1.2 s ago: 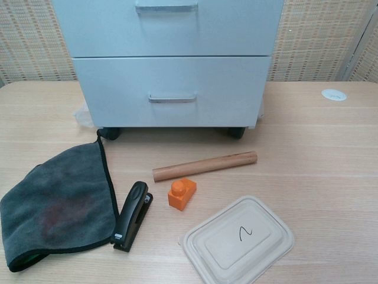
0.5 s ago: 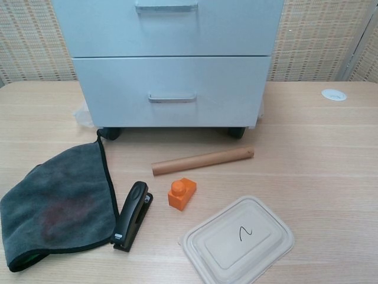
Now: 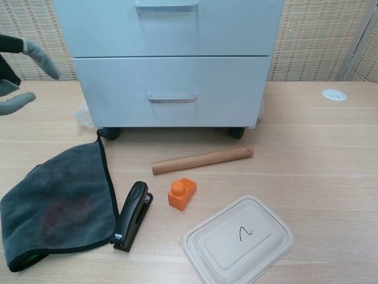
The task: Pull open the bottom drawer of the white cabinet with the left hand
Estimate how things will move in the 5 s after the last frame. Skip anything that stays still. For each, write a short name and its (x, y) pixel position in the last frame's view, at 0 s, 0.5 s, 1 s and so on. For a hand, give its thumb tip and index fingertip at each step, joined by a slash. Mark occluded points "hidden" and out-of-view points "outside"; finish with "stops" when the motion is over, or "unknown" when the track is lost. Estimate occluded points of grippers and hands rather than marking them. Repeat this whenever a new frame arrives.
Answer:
white cabinet drawer with handle: (172, 91) (172, 91) (172, 91) (172, 91) (172, 93) (172, 96) (171, 101) (171, 105) (170, 110) (170, 115) (169, 118)
left robot hand: (34, 96)/(58, 78) (123, 86)/(159, 80) (142, 93)/(170, 90) (146, 98)/(170, 97) (145, 104)/(167, 102) (142, 109)/(165, 109) (136, 117)/(162, 117) (135, 124)/(160, 124) (133, 132)/(160, 133) (131, 141)/(160, 142) (129, 141)/(162, 142)

